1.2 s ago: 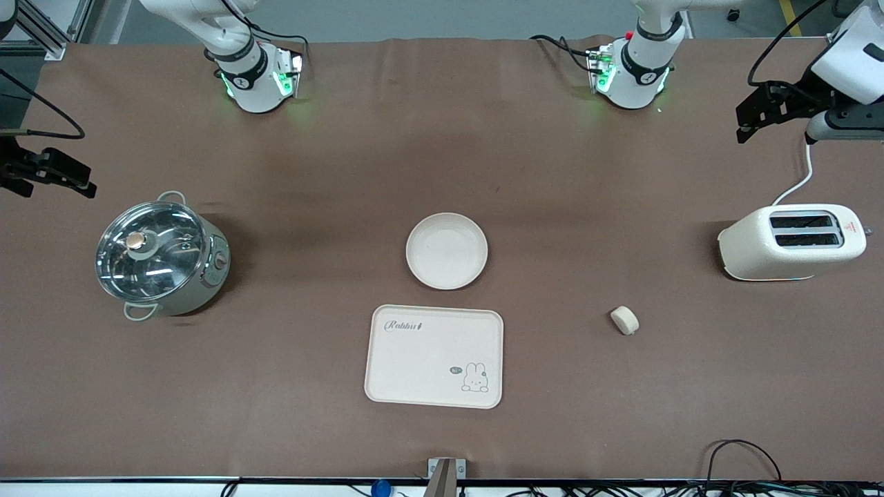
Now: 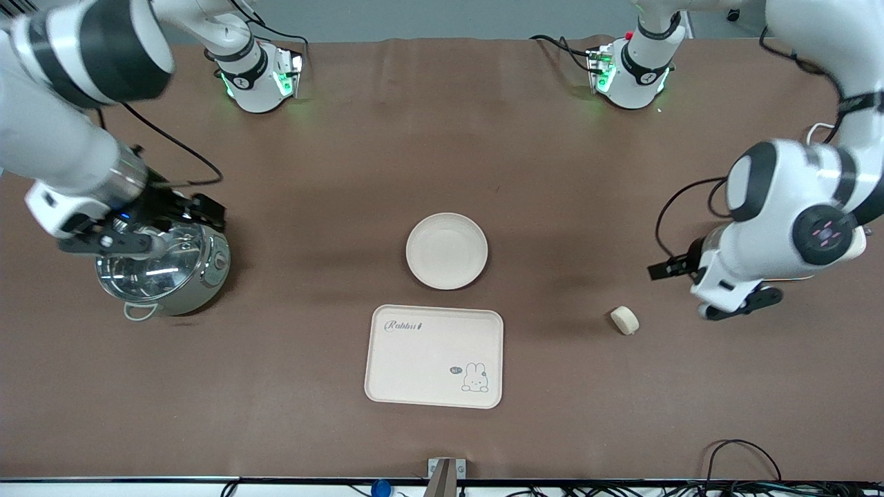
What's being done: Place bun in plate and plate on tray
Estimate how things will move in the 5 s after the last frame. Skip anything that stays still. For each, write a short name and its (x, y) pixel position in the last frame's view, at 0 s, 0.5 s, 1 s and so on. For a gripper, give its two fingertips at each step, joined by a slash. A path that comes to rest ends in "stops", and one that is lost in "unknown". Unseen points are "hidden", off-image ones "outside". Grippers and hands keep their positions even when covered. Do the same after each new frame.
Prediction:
small white bun: (624, 320) (624, 320) (623, 321) (616, 320) hidden hidden hidden hidden (467, 266) (441, 316) (410, 372)
round cream plate: (446, 251) (446, 251) (446, 251) (446, 251) (446, 251) (446, 251) (446, 251) (448, 252) (456, 256) (435, 304) (406, 360)
robot's left gripper: (655, 271)/(697, 259) (611, 315)/(643, 298) (606, 327)/(629, 313) (613, 324)/(622, 319) (552, 301)/(561, 296) (470, 261)/(479, 255) (445, 259)/(457, 250) (442, 274)/(471, 254) (563, 287)/(601, 264) (670, 231)/(720, 213) (722, 170)/(782, 161)
robot's right gripper: (171, 227)/(221, 227) (259, 247)/(301, 251) (306, 246)/(343, 250) (349, 257)/(384, 263) (384, 239)/(417, 244) (390, 248)/(417, 251) (395, 250)/(416, 253) (404, 252)/(409, 253) (416, 251)/(418, 252) (395, 291)/(397, 292) (364, 347)/(366, 348)

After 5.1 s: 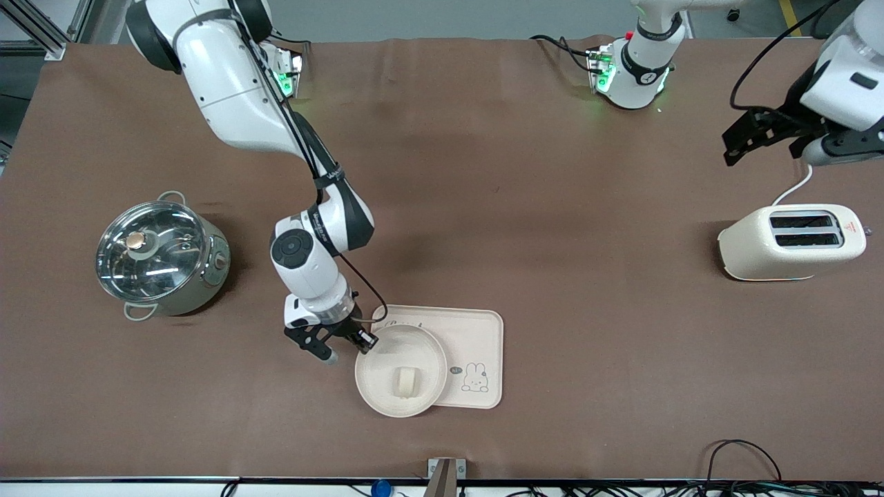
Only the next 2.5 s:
small white bun: (405, 381) (430, 370) stops
round cream plate: (401, 370) (426, 360) stops
robot's left gripper: (728, 162)/(788, 155) (735, 141)/(795, 137) (728, 143)/(787, 141) stops
robot's right gripper: (364, 350)/(366, 351) (389, 342)/(390, 343) (390, 339)/(394, 341) (379, 337)/(406, 351) (295, 330)/(329, 351) (145, 264)/(185, 278)

